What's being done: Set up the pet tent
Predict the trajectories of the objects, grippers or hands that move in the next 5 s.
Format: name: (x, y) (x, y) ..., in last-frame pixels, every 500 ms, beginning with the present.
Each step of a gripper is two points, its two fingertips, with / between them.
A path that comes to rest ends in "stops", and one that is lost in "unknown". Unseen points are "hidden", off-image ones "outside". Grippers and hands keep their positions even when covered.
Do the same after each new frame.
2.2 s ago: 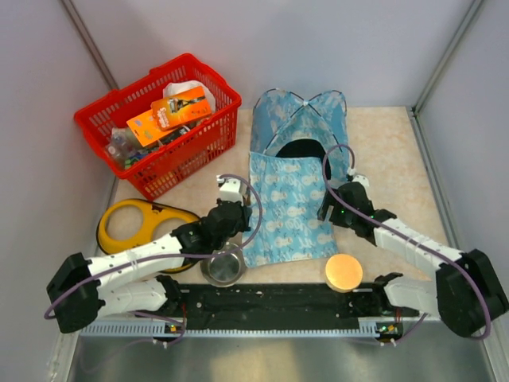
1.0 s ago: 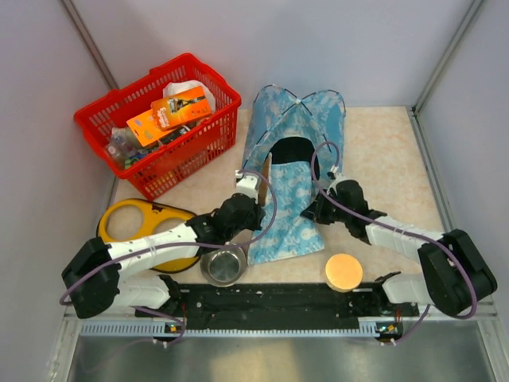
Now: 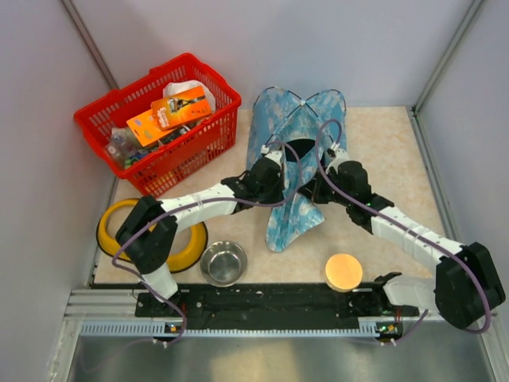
blue patterned pet tent: (297, 137) (298, 137) (298, 137) (299, 133) (299, 129) (299, 128) (300, 128) (301, 129) (301, 129) (301, 128) (301, 122)
blue patterned cushion mat: (294, 202) (294, 200) (294, 198) (296, 190) (298, 181) (299, 173) (300, 165) (300, 157) (302, 156) (304, 152) (304, 143)
robot's left gripper: (283, 200)/(283, 200) (280, 194)/(280, 194) (265, 207)/(275, 207) (257, 207)/(276, 207) (271, 215)/(271, 215) (285, 187)/(285, 187) (283, 169)/(283, 169) (273, 174)/(285, 171) (258, 173)/(272, 173) (242, 182)/(256, 182) (232, 192)/(246, 192)
robot's right gripper: (299, 190)/(299, 190) (295, 180)/(295, 180) (303, 180)/(326, 184) (314, 200)/(334, 203) (320, 207)/(321, 208) (314, 178)/(314, 178) (313, 159)/(313, 159) (310, 157)/(328, 159) (308, 183)/(327, 187) (307, 177)/(308, 177) (302, 157)/(302, 157)

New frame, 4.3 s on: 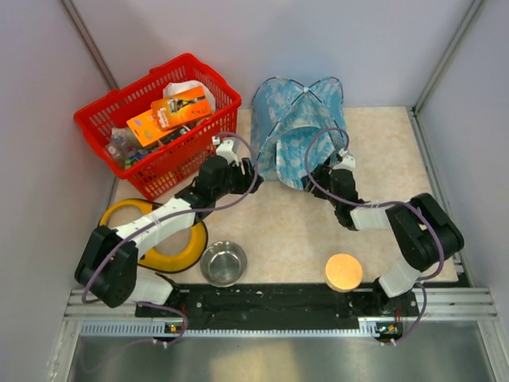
blue patterned pet tent: (301, 130) (301, 125) (301, 119) (301, 122) (301, 126) (301, 124) (301, 129) (301, 130) (300, 144) (299, 160) (299, 166)
blue patterned cushion mat: (303, 156) (305, 147) (304, 137) (304, 139) (303, 143) (302, 140) (302, 147) (303, 147) (304, 161) (305, 176) (305, 182)
robot's left gripper: (248, 178)/(262, 178) (236, 186)/(251, 186) (226, 198)/(241, 197) (225, 201)/(240, 201) (226, 204)/(241, 203) (227, 204)/(242, 203) (237, 191)/(252, 193) (253, 152)/(264, 155) (264, 164)/(264, 164) (270, 196)/(270, 196) (268, 204)/(268, 204)
robot's right gripper: (303, 178)/(315, 182) (305, 167)/(305, 167) (300, 153)/(301, 153) (297, 149)/(298, 149) (297, 151)/(298, 151) (302, 147)/(316, 152) (311, 163)/(316, 165) (301, 163)/(307, 165) (292, 170)/(302, 171) (278, 189)/(286, 189) (274, 195)/(278, 196)

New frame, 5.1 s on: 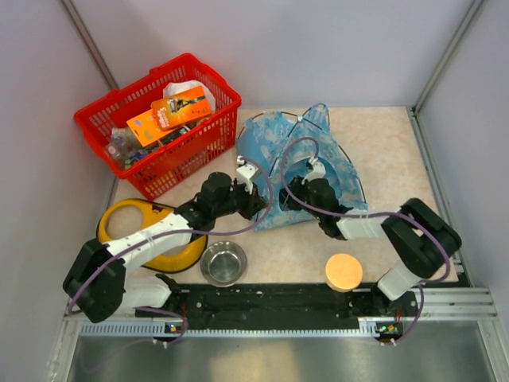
blue patterned pet tent: (299, 166) (297, 162) (318, 162) (313, 166) (297, 142) stops
blue patterned cushion mat: (305, 183) (301, 178) (316, 179) (313, 181) (303, 157) (299, 154) stops
yellow double bowl holder: (152, 236) (152, 236) (152, 236) (152, 236) (152, 236) (152, 236) (152, 236) (152, 236) (152, 236) (164, 235) (178, 234)
stainless steel bowl: (224, 263) (224, 263) (224, 263) (224, 263) (224, 263) (224, 263) (224, 263) (224, 263) (224, 263) (236, 260) (252, 256)
stainless steel bowl: (224, 263) (224, 263) (224, 263) (224, 263) (224, 263) (224, 263) (224, 263) (224, 263) (224, 263) (236, 260) (252, 257)
robot's left gripper: (267, 203)/(267, 203) (267, 195)/(267, 195) (273, 178)/(273, 178) (274, 195)/(274, 195) (267, 172)/(267, 172) (262, 168)/(262, 168) (237, 159)/(256, 167) (191, 200)/(212, 199) (184, 238)/(204, 229) (193, 235)/(209, 227) (210, 232)/(222, 226)
robot's right gripper: (275, 193)/(279, 193) (307, 178)/(317, 180) (315, 183)/(329, 184) (311, 193)/(326, 194) (316, 204)/(333, 206) (315, 214)/(336, 217) (300, 220)/(322, 220) (257, 246)/(276, 239) (238, 246)/(255, 241) (237, 252)/(247, 248) (246, 254)/(247, 254)

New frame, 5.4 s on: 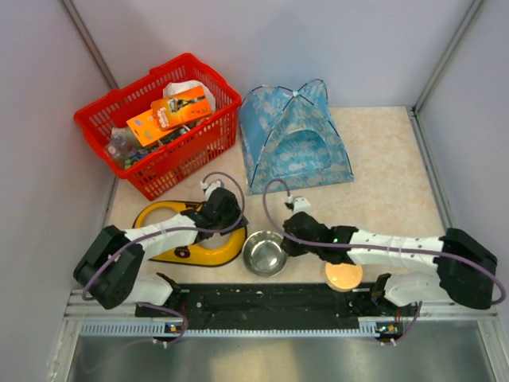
yellow double bowl holder: (190, 233) (207, 229) stops
stainless steel bowl: (265, 253) (281, 242) (275, 240) (269, 240) (267, 241) (267, 242) (266, 242) (267, 244) stops
stainless steel bowl: (265, 254) (281, 243) (275, 241) (269, 241) (267, 242) (267, 243) stops
robot's left gripper: (237, 226)/(247, 221) (248, 209)/(264, 202) (243, 203)/(256, 201) (245, 220)/(252, 219) (245, 226)/(252, 225) (243, 229)/(251, 229) (243, 232)/(249, 232) (243, 234)/(245, 234) (239, 229)/(249, 231) (242, 241)/(247, 242) (245, 241)/(245, 241)
robot's right gripper: (282, 245)/(283, 245) (303, 234)/(303, 234) (291, 235)/(292, 235) (285, 237)/(286, 237) (284, 237)/(284, 237) (284, 238)/(284, 238) (283, 237)/(284, 237) (283, 239)/(283, 239) stops

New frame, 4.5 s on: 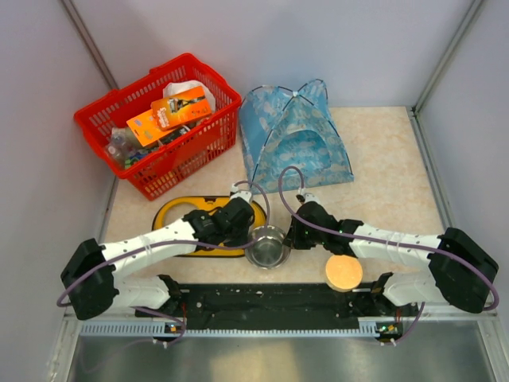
stainless steel bowl: (267, 247) (267, 246) (268, 247) (267, 245) (266, 243) (267, 238) (279, 233) (278, 227) (264, 221) (248, 217) (235, 218)
stainless steel bowl: (267, 247) (267, 247) (268, 248) (267, 247) (266, 247) (265, 246) (268, 247) (277, 248) (279, 250) stops
robot's left gripper: (242, 241)/(247, 242) (245, 240)/(245, 240) (247, 236)/(247, 236) (246, 232)/(246, 232) (244, 232)/(244, 232) (230, 228)/(246, 230) (240, 234)/(255, 236) (257, 232)/(268, 233) (237, 226)/(252, 225) (194, 224)/(210, 219) (192, 229)/(209, 225)
robot's right gripper: (284, 242)/(285, 242) (284, 242)/(284, 242) (280, 241)/(289, 241) (279, 237)/(289, 236) (280, 243)/(282, 243) (285, 232)/(286, 232) (297, 227)/(297, 227) (310, 228)/(311, 228) (297, 221)/(297, 221) (255, 213)/(256, 213) (248, 216)/(248, 216)

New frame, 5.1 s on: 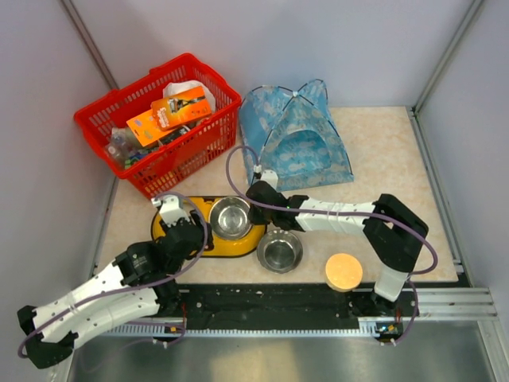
stainless steel bowl: (280, 251) (280, 251) (280, 251) (271, 245) (255, 237) (221, 229) (187, 220) (180, 218) stops
robot's left gripper: (193, 230)/(210, 225) (213, 233)/(230, 232) (229, 240)/(246, 242) (221, 230)/(238, 231) (196, 210)/(215, 210) (153, 215)/(171, 209) (140, 222)/(157, 214) (144, 225)/(163, 217) (156, 225)/(181, 220) (161, 223)/(189, 220) (137, 211)/(161, 209)
robot's right gripper: (248, 217)/(250, 217) (250, 213)/(269, 212) (297, 237)/(315, 233) (299, 247)/(300, 247) (275, 225)/(275, 225) (220, 210)/(220, 210) (195, 215)/(195, 215) (188, 215)/(205, 213) (230, 216)/(258, 209) (335, 204)/(367, 204) (421, 186)/(447, 192)

